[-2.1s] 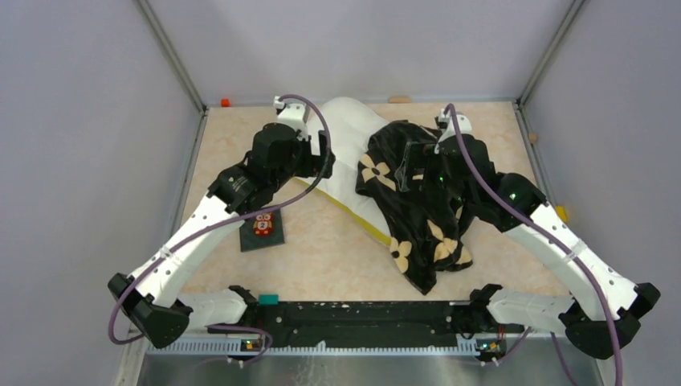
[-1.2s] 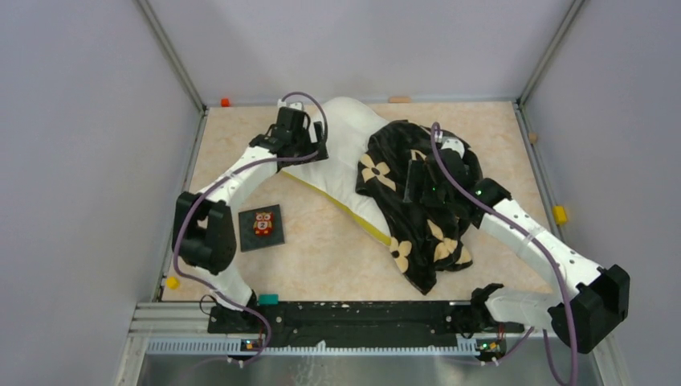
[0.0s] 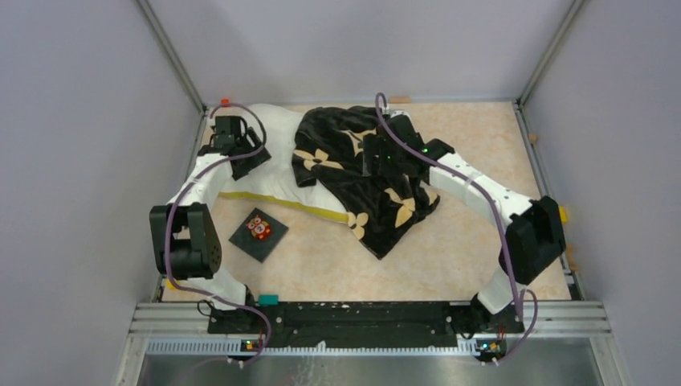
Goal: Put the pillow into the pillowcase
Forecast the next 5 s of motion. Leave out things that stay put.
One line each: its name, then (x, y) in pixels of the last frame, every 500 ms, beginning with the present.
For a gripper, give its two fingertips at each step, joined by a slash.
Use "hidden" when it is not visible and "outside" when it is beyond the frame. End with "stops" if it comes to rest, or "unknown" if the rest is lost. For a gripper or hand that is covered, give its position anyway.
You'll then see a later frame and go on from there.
black flower-patterned pillowcase: (368, 173) (368, 173) (368, 171) (369, 161) (360, 143) (320, 165) (322, 164) (334, 158) (356, 146) (457, 174) (444, 230)
robot's left gripper: (248, 170)/(268, 157) (311, 165)/(338, 163) (327, 178)/(328, 178) (311, 138)/(311, 138) (266, 76)/(266, 76) (252, 134)/(281, 124) (276, 161)/(306, 157) (293, 172)/(302, 170) (312, 130)/(312, 130) (401, 171)/(401, 171) (368, 180)/(398, 190)
robot's right gripper: (366, 168)/(395, 167) (378, 170)/(406, 168) (389, 164)/(390, 164) (418, 127)/(418, 127) (370, 98)/(370, 98) (353, 152)/(380, 148) (406, 146)/(431, 152) (399, 161)/(402, 162) (435, 108)/(435, 108) (542, 109)/(542, 109) (480, 147)/(509, 156)

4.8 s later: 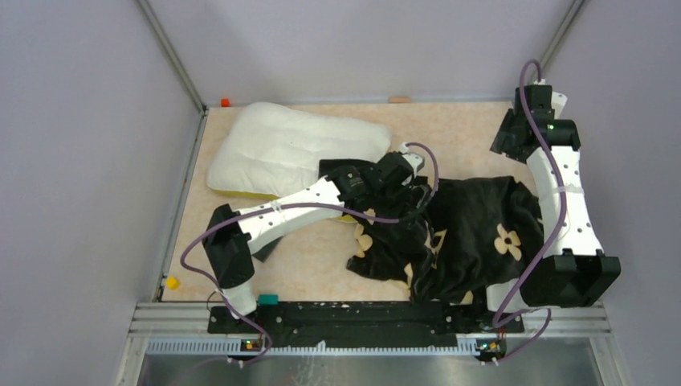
white pillow with yellow edge: (298, 161) (298, 161) (298, 161) (295, 156) (285, 155) (301, 153) (317, 159) (315, 162) (284, 150) (276, 141) (275, 137)
black flower-patterned pillowcase: (444, 230) (444, 230) (444, 230) (447, 223) (437, 211) (435, 208) stops
robot's left gripper: (388, 206)/(414, 220) (315, 123)/(346, 123) (346, 142)/(371, 144) (345, 134)/(345, 134) (318, 124)/(318, 124) (340, 118)/(340, 118) (359, 126)/(359, 126) (360, 137)/(360, 137) (325, 121)/(325, 121) (302, 92)/(302, 92) (303, 92)/(303, 92)
robot's right gripper: (504, 151)/(532, 161) (391, 155)/(417, 154) (377, 178)/(378, 178) (411, 162)/(411, 162) (387, 121)/(401, 125) (392, 152)/(408, 154) (400, 170)/(410, 170) (407, 168)/(417, 169) (391, 160)/(407, 162) (360, 169)/(379, 170) (345, 174)/(345, 174)

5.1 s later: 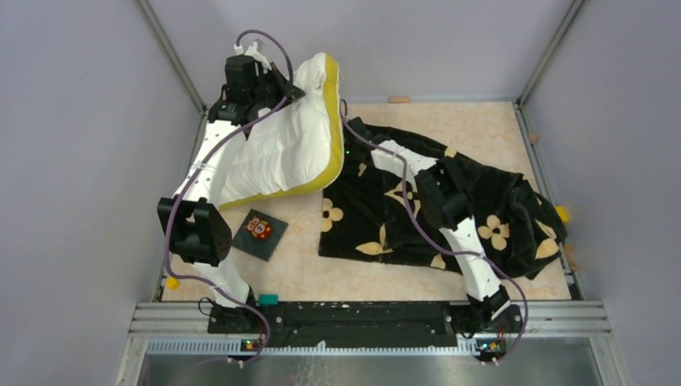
white pillow with yellow edge: (275, 136) (273, 139) (279, 145) (296, 150) (306, 156) (316, 180) (312, 187) (322, 174) (331, 161) stops
robot's left gripper: (302, 91)/(302, 91) (303, 94)/(303, 94) (314, 103)/(314, 103) (332, 110)/(332, 110) (341, 116)/(341, 116) (363, 155)/(363, 155) (365, 174)/(365, 174) (383, 143)/(383, 143) (389, 153)/(392, 153) (349, 153)/(375, 157) (352, 192)/(365, 195)
robot's right gripper: (331, 175)/(331, 175) (327, 164)/(335, 166) (374, 153)/(384, 153) (379, 174)/(390, 173) (394, 172)/(394, 172) (408, 159)/(408, 159) (414, 154)/(414, 154) (398, 160)/(398, 160) (404, 161)/(404, 161) (402, 188)/(417, 188) (387, 219)/(399, 219)

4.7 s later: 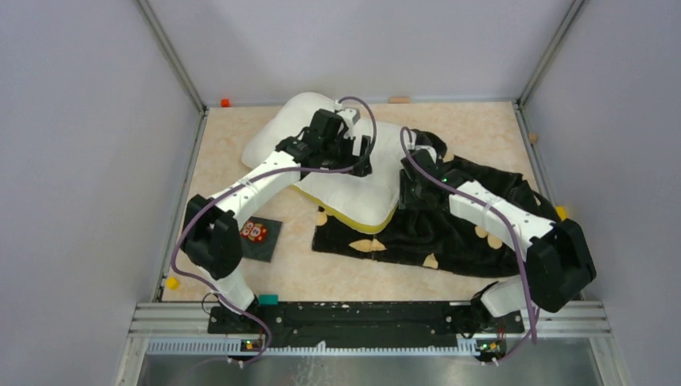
black flower-patterned pillowcase: (433, 209) (433, 209) (433, 209) (434, 209) (437, 209) (443, 209) (444, 211) stops
robot's left gripper: (345, 165)/(371, 171) (357, 191)/(361, 192) (358, 191)/(360, 192) (358, 191)/(360, 191) (362, 186)/(364, 186) (373, 193)/(374, 193) (374, 193)/(375, 193) (374, 194)/(375, 194) (379, 197)/(381, 197) (336, 172)/(357, 171) (344, 132)/(370, 132)
robot's right gripper: (402, 202)/(414, 203) (383, 224)/(396, 224) (385, 227)/(398, 228) (389, 238)/(398, 238) (388, 212)/(388, 212) (377, 224)/(393, 222) (405, 182)/(425, 185) (411, 178)/(411, 178) (397, 174)/(397, 174) (398, 172)/(414, 173) (408, 125)/(428, 127)

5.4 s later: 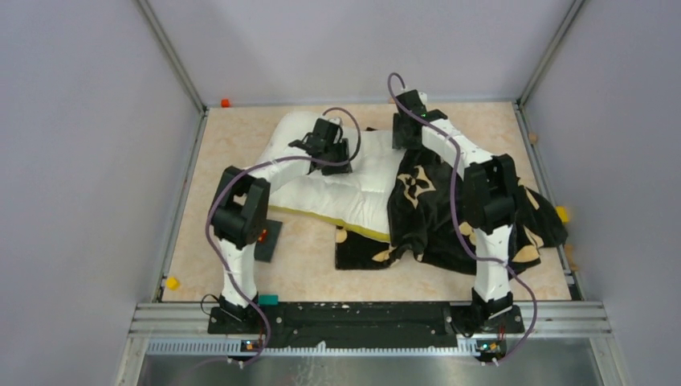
white pillow with yellow edge: (340, 175) (326, 190) (326, 190) (327, 189) (325, 180) (315, 164) (311, 161) (310, 160) (317, 153) (325, 150) (333, 151)
black flower-patterned pillowcase: (449, 211) (452, 213) (452, 213) (451, 212) (442, 201) (429, 187) (426, 182) (426, 182) (425, 177) stops
dark square card with red cartoon figure: (256, 239) (251, 264) stops
robot's left gripper: (339, 172)/(351, 171) (327, 162)/(354, 161) (336, 145)/(361, 144) (354, 147)/(354, 147) (361, 140)/(361, 140) (332, 117)/(341, 113) (306, 145)/(333, 138) (334, 190)/(347, 189) (348, 180)/(348, 180) (355, 166)/(355, 166) (361, 178)/(364, 177)
robot's right gripper: (399, 146)/(416, 147) (381, 141)/(400, 140) (389, 133)/(405, 132) (395, 133)/(395, 133) (367, 119)/(367, 119) (349, 117)/(362, 116) (365, 168)/(380, 165) (379, 188)/(379, 188) (360, 192)/(360, 192) (355, 189)/(355, 189) (370, 212)/(371, 212)

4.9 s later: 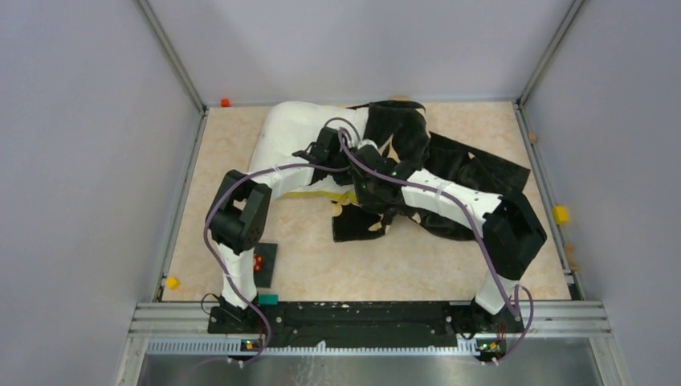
white pillow with yellow edge: (332, 151) (334, 151) (334, 151) (334, 151) (341, 144) (347, 135) (359, 126) (358, 126) (354, 151) (347, 138) (344, 117)
black flower-patterned pillowcase: (428, 175) (428, 175) (428, 175) (428, 175) (433, 175) (434, 178) (439, 192) (440, 193) (436, 202) (441, 206) (439, 207)
robot's left gripper: (364, 179)/(364, 179) (333, 168)/(349, 161) (282, 185)/(303, 170) (271, 189)/(292, 173) (285, 201)/(305, 187) (318, 206)/(337, 192) (331, 184)/(352, 175) (335, 181)/(335, 181) (304, 183)/(304, 183) (316, 195)/(327, 183) (342, 207)/(349, 194)
robot's right gripper: (359, 199)/(359, 199) (351, 190)/(367, 185) (330, 182)/(348, 169) (321, 193)/(335, 178) (336, 165)/(336, 165) (344, 133)/(344, 133) (357, 122)/(357, 122) (356, 119)/(356, 119) (361, 150)/(361, 150) (361, 132)/(361, 132) (369, 124)/(369, 124)

